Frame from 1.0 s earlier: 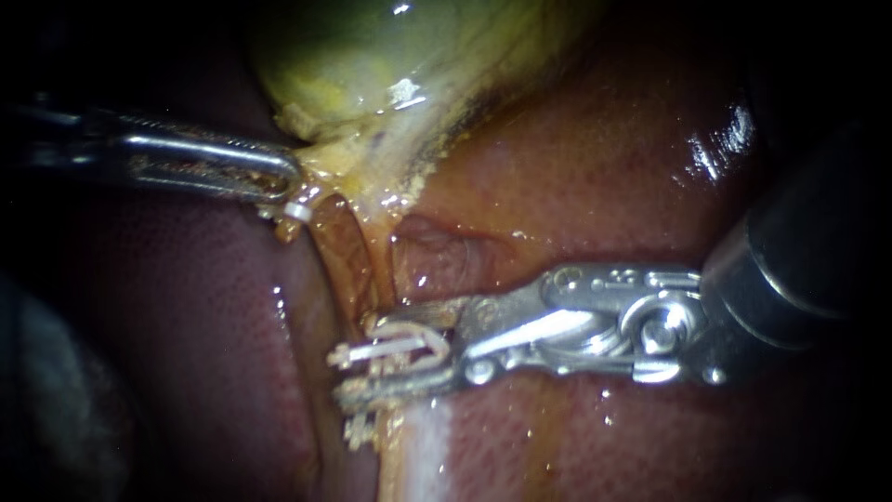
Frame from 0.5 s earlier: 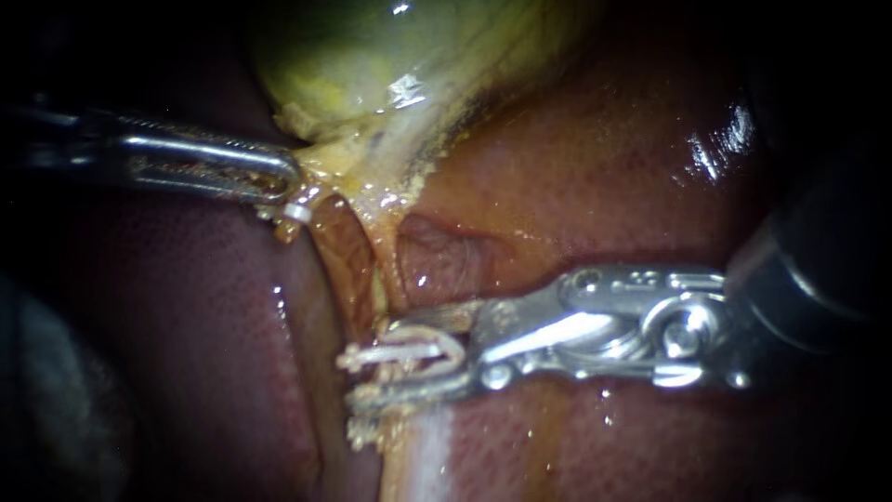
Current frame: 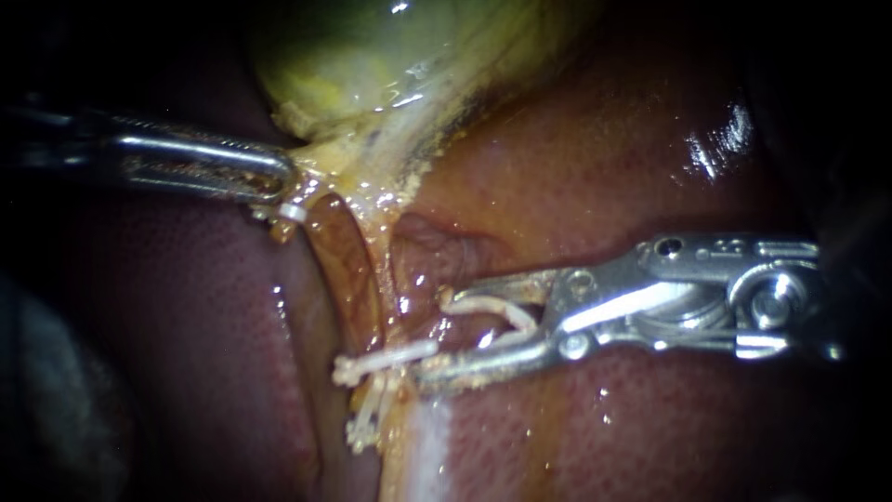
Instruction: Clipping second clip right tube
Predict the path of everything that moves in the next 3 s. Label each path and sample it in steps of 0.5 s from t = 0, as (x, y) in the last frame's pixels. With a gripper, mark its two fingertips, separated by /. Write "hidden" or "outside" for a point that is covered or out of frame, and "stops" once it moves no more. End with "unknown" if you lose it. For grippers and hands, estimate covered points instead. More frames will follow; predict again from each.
white surgical clip: (484, 332) (431, 332) (400, 344) (369, 360) (362, 375) (347, 374) (336, 366)
closed white surgical clip: (385, 360) (382, 364) (383, 360) (361, 372) (358, 382) (347, 380) (340, 381)
thin reddish tissue tube: (389, 307) (385, 307) (389, 307) (367, 310) (360, 314) (350, 314) (347, 314)
right gripper: (442, 297)/(413, 381) (396, 303)/(364, 375) (364, 315)/(339, 388) (323, 329)/(302, 404) (309, 347)/(294, 427) (291, 354)/(274, 417) (276, 355)/(267, 390)

